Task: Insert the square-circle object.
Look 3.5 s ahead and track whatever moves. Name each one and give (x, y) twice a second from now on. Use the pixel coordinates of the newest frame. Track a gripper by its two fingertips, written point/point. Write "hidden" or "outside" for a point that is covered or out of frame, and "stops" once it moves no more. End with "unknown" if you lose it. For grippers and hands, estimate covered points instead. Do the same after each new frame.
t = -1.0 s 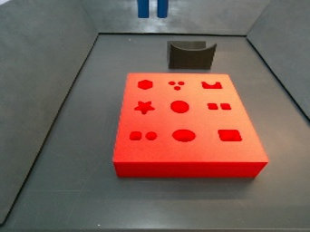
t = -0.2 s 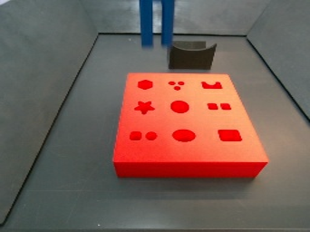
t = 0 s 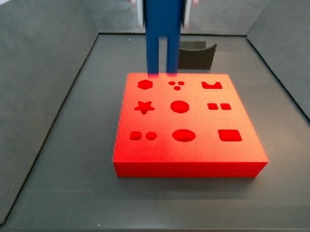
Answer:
blue two-pronged peg: (163, 29) (171, 76) (161, 104) (140, 108) (135, 106) (137, 108) (138, 109) (139, 110)
robot gripper: (143, 28)/(185, 28) (152, 80)/(190, 80) (143, 108)/(178, 107) (123, 113)/(157, 113) (118, 111)/(152, 111) (120, 114)/(154, 113) (121, 115)/(155, 115) (122, 115)/(155, 117)

